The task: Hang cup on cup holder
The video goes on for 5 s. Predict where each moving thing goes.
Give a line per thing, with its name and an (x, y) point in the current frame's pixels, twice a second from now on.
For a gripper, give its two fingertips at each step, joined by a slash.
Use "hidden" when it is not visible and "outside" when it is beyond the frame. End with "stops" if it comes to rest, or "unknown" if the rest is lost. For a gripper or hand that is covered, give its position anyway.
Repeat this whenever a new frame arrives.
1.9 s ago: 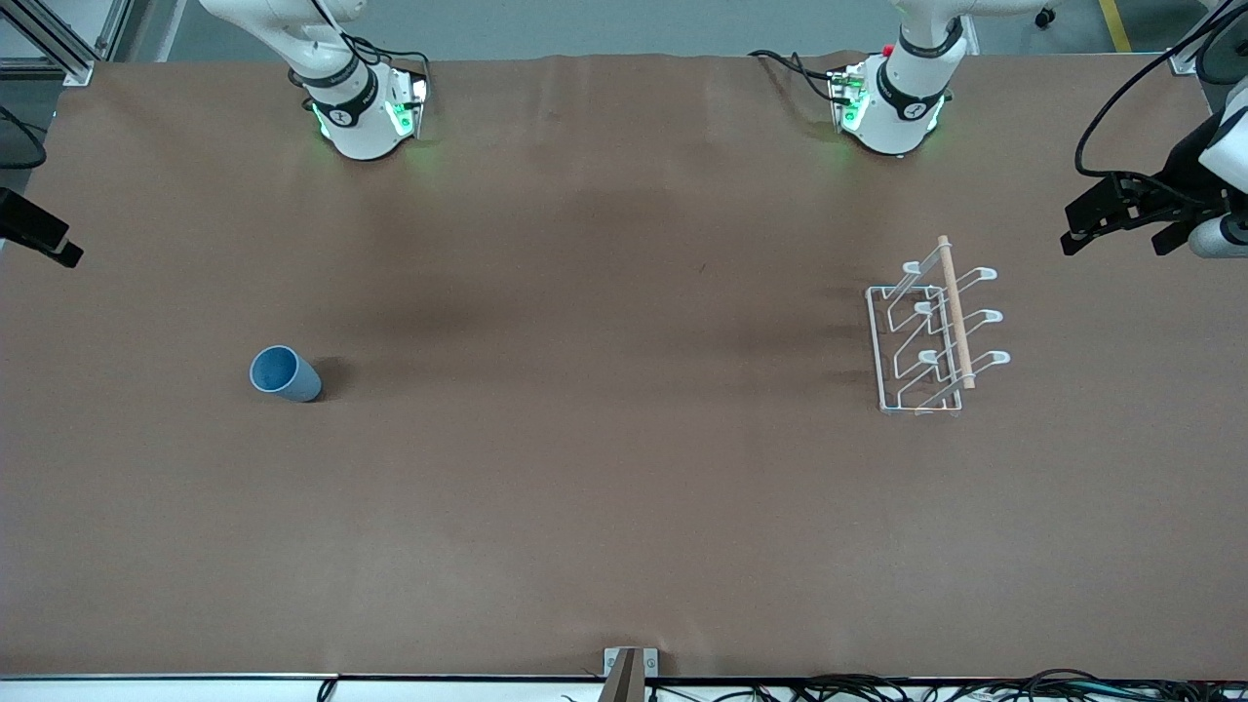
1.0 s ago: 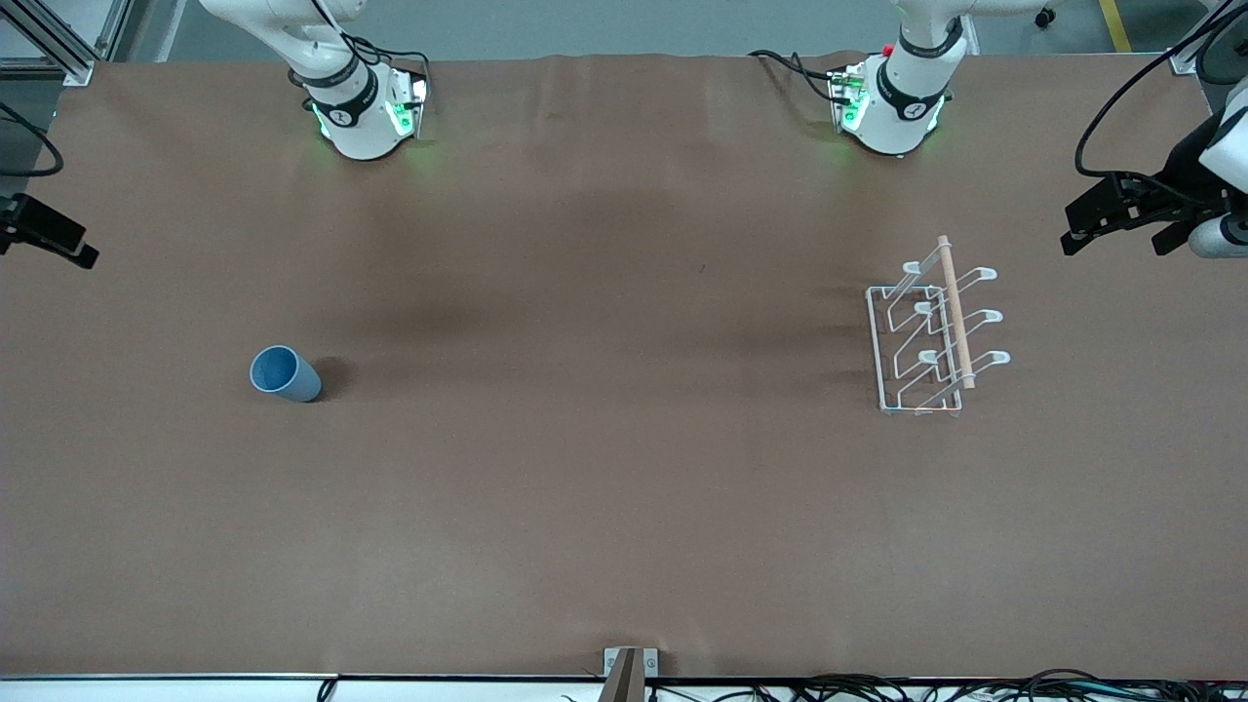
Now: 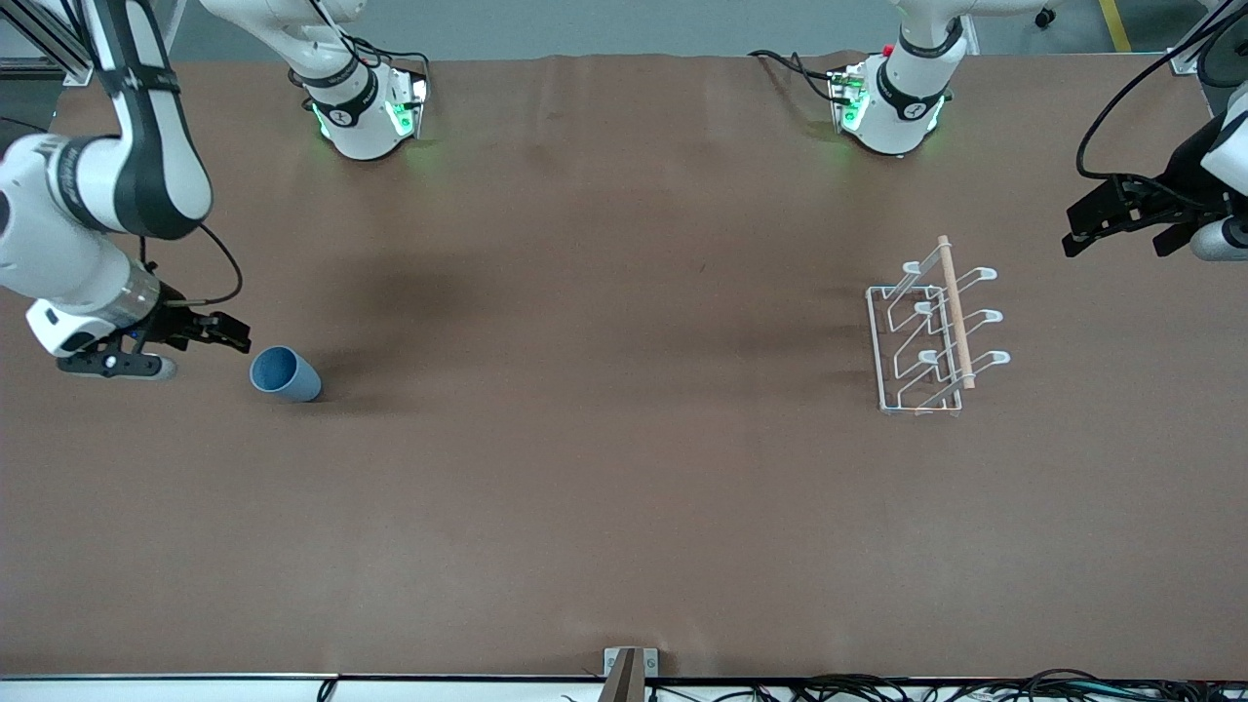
blue cup: (285, 374) (285, 374) (285, 374) (286, 374) (275, 368) (305, 354) (385, 337) (513, 308) (592, 289) (631, 279) (647, 273)
robot's left gripper: (1070, 250)/(1154, 249) (1070, 252)/(1154, 250) (1070, 252)/(1154, 251) (1071, 252)/(1154, 251) (1071, 252)/(1154, 251) (1071, 252)/(1154, 251) (1070, 252)/(1154, 251) (1070, 254)/(1152, 253) (1068, 250)/(1154, 254) (1009, 230)/(1093, 265) (867, 237)/(929, 291)
robot's right gripper: (186, 344)/(243, 346) (219, 365)/(271, 366) (236, 373)/(278, 374) (253, 374)/(269, 375) (247, 367)/(250, 367) (258, 356)/(261, 356) (360, 340)/(362, 340) (499, 318)/(500, 317) (575, 296)/(576, 295) (618, 289)/(618, 287) (631, 283)/(632, 281)

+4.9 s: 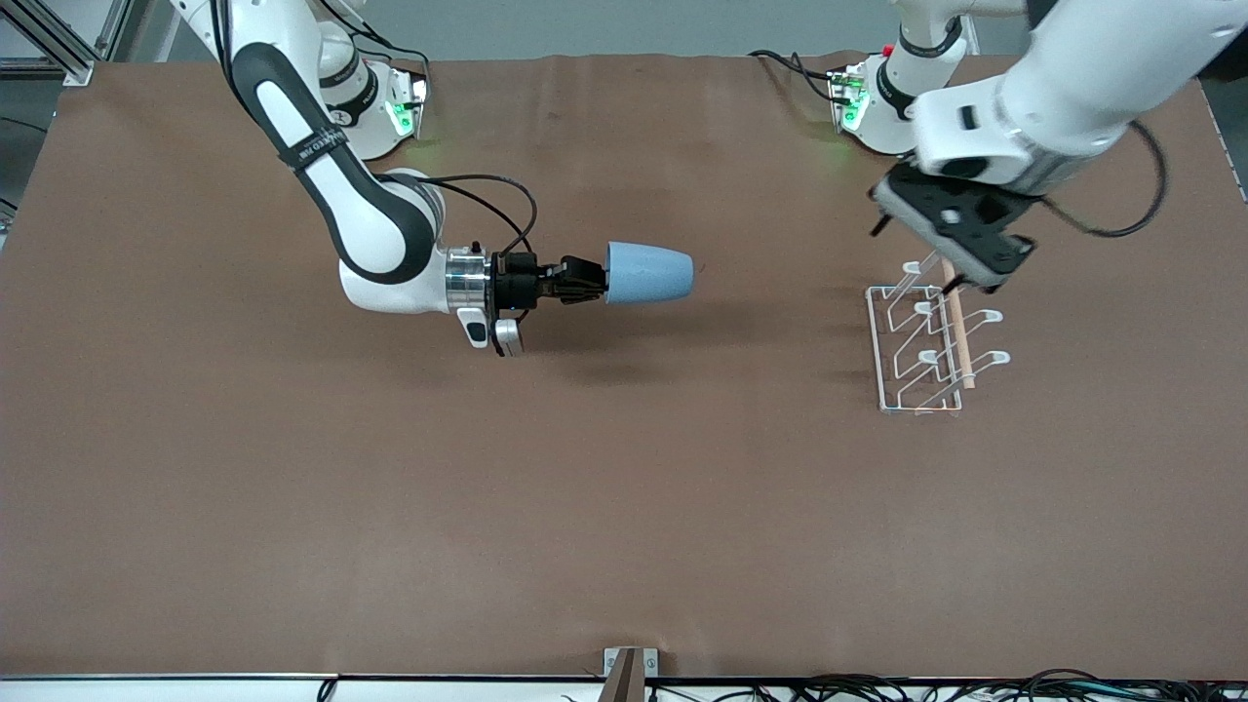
blue cup: (647, 273) (647, 273) (647, 273) (647, 273) (648, 273) (649, 275) (649, 275) (652, 276) (680, 278) (725, 281) (801, 274)
robot's left gripper: (883, 234)/(948, 286) (759, 251)/(786, 315) (677, 247)/(685, 309) (662, 235)/(666, 298) (657, 239)/(660, 301) (647, 250)/(650, 309) (648, 259)/(650, 308) (651, 261)/(653, 310) (659, 263)/(661, 312) (719, 263)/(722, 312) (803, 254)/(808, 306)
robot's right gripper: (631, 282)/(632, 281) (632, 283)/(632, 282) (631, 283)/(632, 283) (631, 284)/(632, 282) (631, 283)/(631, 282) (631, 284)/(632, 283) (632, 284)/(632, 283) (630, 287)/(633, 280) (617, 295)/(623, 275) (587, 319)/(592, 300) (484, 366)/(502, 346)

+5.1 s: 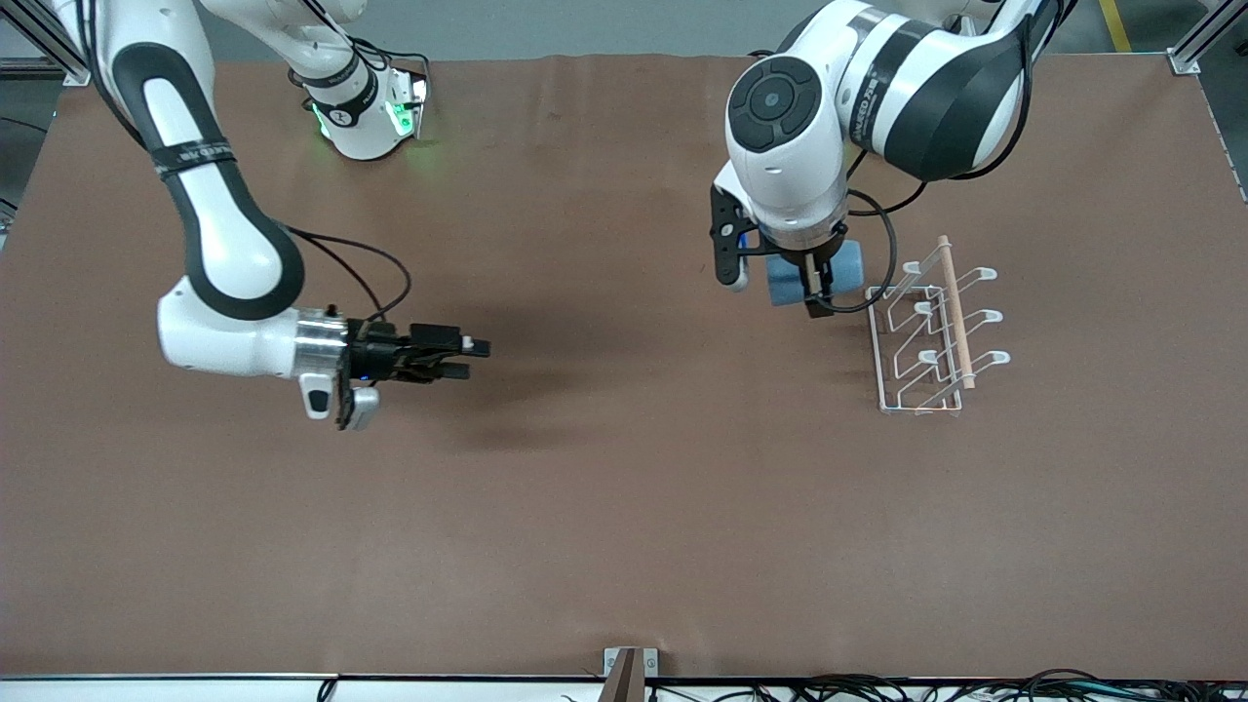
blue cup: (813, 273) (883, 270) (911, 290) (939, 311) (961, 334) (945, 344) (933, 351) (926, 354) (919, 357) (913, 361) (911, 363)
robot's left gripper: (817, 251)/(823, 302) (889, 248)/(897, 299) (956, 249)/(961, 301) (978, 276)/(980, 328) (974, 314)/(977, 362) (962, 326)/(964, 372) (950, 333)/(953, 376) (943, 333)/(946, 375) stops
robot's right gripper: (465, 370)/(485, 350) (344, 390)/(388, 374) (195, 393)/(261, 392) (46, 334)/(125, 351) (41, 252)/(118, 267) (41, 255)/(118, 270) (39, 246)/(121, 257) (2, 238)/(86, 252) outside/(71, 252) (2, 237)/(81, 251) (2, 237)/(82, 251)

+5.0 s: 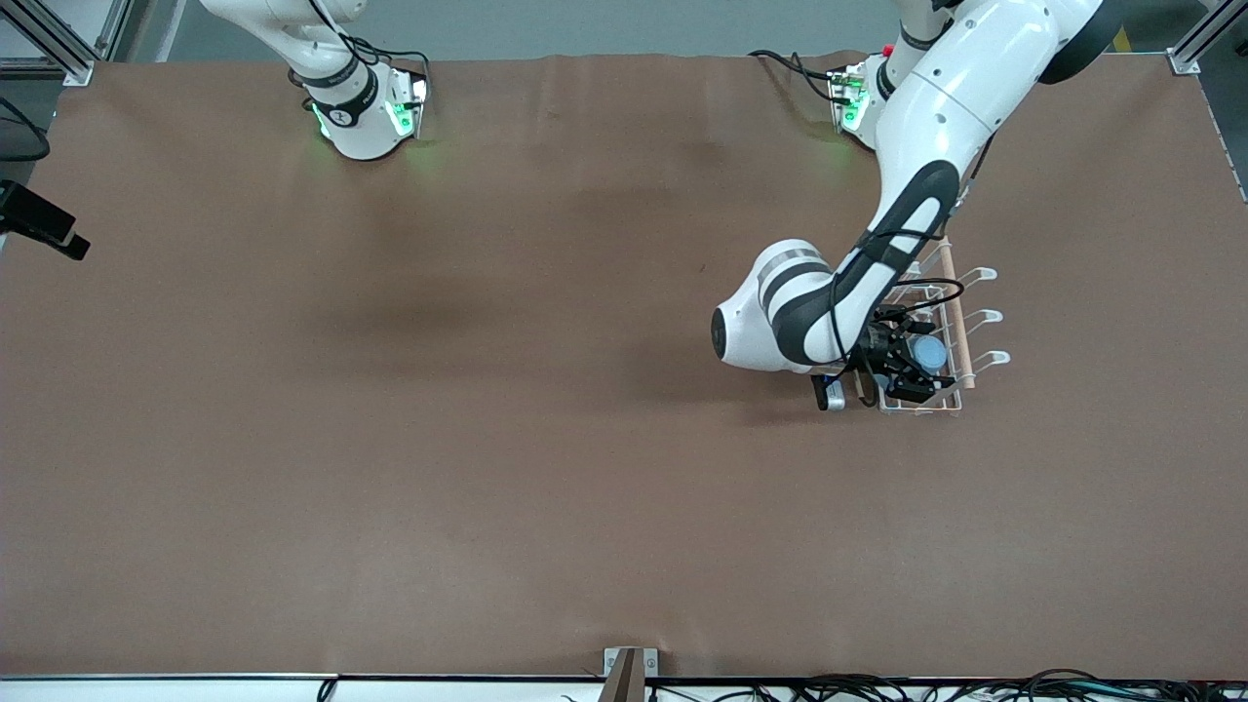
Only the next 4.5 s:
robot's left gripper: (936, 330)/(955, 379) (937, 323)/(973, 371) (970, 308)/(1035, 345) (1013, 285)/(1097, 308) (1082, 227)/(1180, 235) (1105, 209)/(1197, 210) (1088, 218)/(1176, 217) (1083, 246)/(1169, 244) (1073, 257)/(1160, 255) (1060, 254)/(1143, 254)

